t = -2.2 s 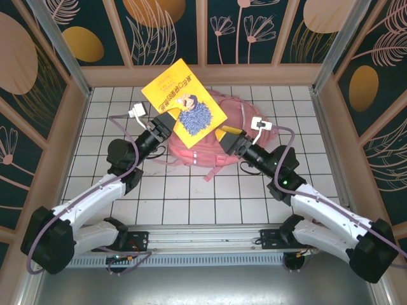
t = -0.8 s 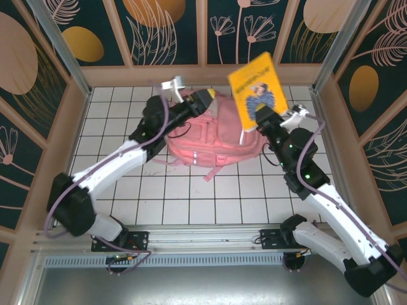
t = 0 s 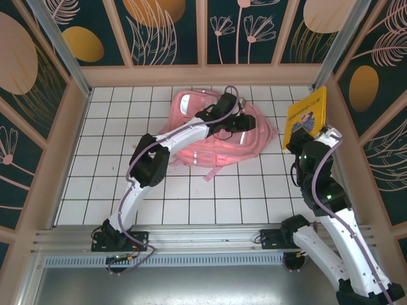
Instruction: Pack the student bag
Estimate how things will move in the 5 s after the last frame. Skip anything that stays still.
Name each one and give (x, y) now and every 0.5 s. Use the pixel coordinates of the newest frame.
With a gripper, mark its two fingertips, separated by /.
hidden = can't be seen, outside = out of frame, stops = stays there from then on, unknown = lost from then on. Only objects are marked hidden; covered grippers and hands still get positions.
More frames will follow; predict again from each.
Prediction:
yellow picture book: (305, 119) (300, 120) (288, 122) (268, 128) (254, 138) hidden hidden hidden hidden hidden hidden
pink backpack: (216, 130) (216, 128) (214, 129) (207, 132) (203, 128) (203, 128) (204, 128) (206, 131) (208, 137) (206, 142) (204, 145)
robot's left gripper: (247, 127)/(254, 125) (246, 125)/(246, 125) (217, 97)/(218, 98) (204, 98)/(205, 98) (205, 95)/(205, 95) (207, 95)/(207, 95) (208, 96)/(208, 96) (204, 95)/(204, 95) (202, 110)/(202, 110) (210, 138)/(210, 138) (166, 140)/(178, 141)
robot's right gripper: (302, 129)/(305, 131) (298, 130)/(300, 132) (298, 129)/(300, 131) (267, 132)/(269, 134) (260, 144)/(261, 146) (235, 142)/(236, 143) (201, 124)/(207, 130) (220, 119)/(232, 126) (265, 130)/(275, 136) (267, 135)/(274, 140) (247, 117)/(258, 124)

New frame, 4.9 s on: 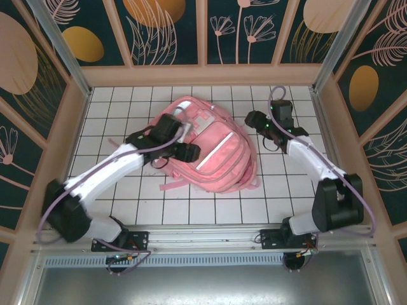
pink backpack: (204, 145) (204, 145) (203, 139) (202, 131) stops
robot's left gripper: (181, 148)/(197, 153) (150, 161)/(151, 161) (162, 128)/(162, 127) (169, 85)/(177, 82) (155, 129)/(163, 125) (149, 136)/(156, 133) (148, 141)/(156, 139) stops
robot's right gripper: (249, 119)/(260, 126) (245, 119)/(255, 124) (239, 144)/(247, 147) (212, 154)/(222, 154) (207, 138)/(218, 138) (181, 131)/(186, 131) (177, 135)/(179, 134) (176, 135)/(180, 135) (174, 130)/(182, 129) (174, 128)/(179, 128) (175, 133)/(179, 133)

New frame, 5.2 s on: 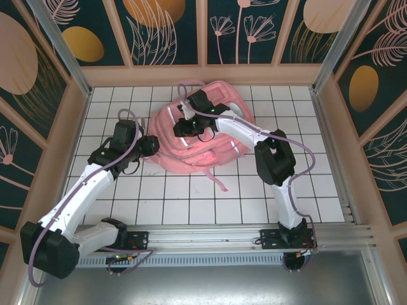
pink backpack: (201, 128) (199, 125) (198, 122) (196, 121) (196, 121) (197, 120) (198, 120) (198, 119) (200, 122) (204, 124) (210, 121)
robot's left gripper: (147, 144)/(156, 142) (162, 148)/(171, 148) (168, 155)/(176, 154) (173, 155)/(183, 155) (179, 154)/(184, 154) (181, 153)/(181, 153) (175, 151)/(175, 151) (167, 146)/(167, 146) (165, 146)/(165, 146) (185, 159)/(186, 159) (209, 159)/(210, 159)
robot's right gripper: (175, 135)/(178, 135) (178, 127)/(178, 127) (182, 102)/(182, 102) (182, 101)/(182, 101) (183, 103)/(183, 104) (184, 103)/(184, 103) (189, 103)/(190, 103) (193, 105)/(193, 105) (196, 103)/(205, 104) (213, 124)/(224, 129) (217, 158)/(221, 166)

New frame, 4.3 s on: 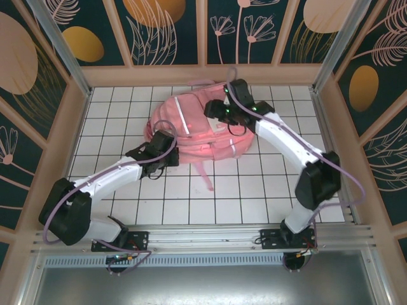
pink backpack: (201, 125) (208, 122) (214, 120) (218, 119) (221, 121) (223, 121) (223, 118) stops
robot's left gripper: (174, 156)/(174, 156) (200, 161)/(200, 161) (213, 161)/(213, 161) (212, 162)/(213, 162) (207, 160)/(207, 160) (195, 161)/(195, 161) (194, 161)/(194, 161) (196, 159)/(197, 159) (196, 159)/(197, 159) (200, 159)/(200, 159) (201, 157)/(201, 157)
robot's right gripper: (208, 111)/(220, 115) (218, 157)/(225, 167) (220, 150)/(224, 160) (221, 154)/(221, 154) (229, 153)/(229, 153) (243, 152)/(243, 152) (250, 142)/(251, 142) (248, 123)/(259, 131) (216, 146)/(222, 156) (214, 150)/(216, 155) (219, 152)/(219, 152)

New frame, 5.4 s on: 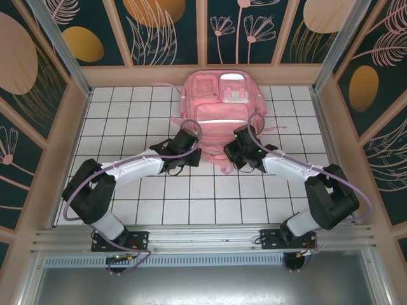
pink backpack: (223, 117) (223, 117) (223, 117) (223, 117) (223, 116) (226, 115) (228, 116) (229, 117) (229, 118) (221, 131) (214, 145)
robot's left gripper: (196, 156)/(197, 156) (205, 156)/(214, 158) (205, 163)/(213, 165) (210, 160)/(210, 160) (203, 161)/(203, 161) (196, 151)/(196, 151) (191, 139)/(192, 139) (188, 135)/(189, 135) (173, 131)/(183, 130) (136, 104)/(160, 100) (125, 105)/(151, 102)
robot's right gripper: (227, 153)/(227, 153) (226, 153)/(226, 154) (225, 152)/(226, 153) (224, 152)/(225, 152) (228, 151)/(228, 151) (239, 147)/(240, 148) (251, 148)/(251, 148) (251, 150)/(251, 150) (249, 153)/(249, 153) (211, 175)/(211, 175) (216, 192)/(216, 192)

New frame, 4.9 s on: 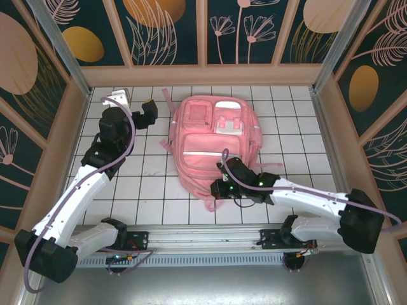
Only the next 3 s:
robot's left gripper: (124, 106)/(149, 101) (129, 106)/(155, 107) (110, 129)/(133, 124) (107, 146)/(129, 141) (110, 139)/(133, 136) stops
robot's right gripper: (212, 190)/(212, 190) (208, 190)/(227, 187) (238, 115)/(264, 115) (290, 133)/(311, 143) (277, 136)/(298, 140) stops

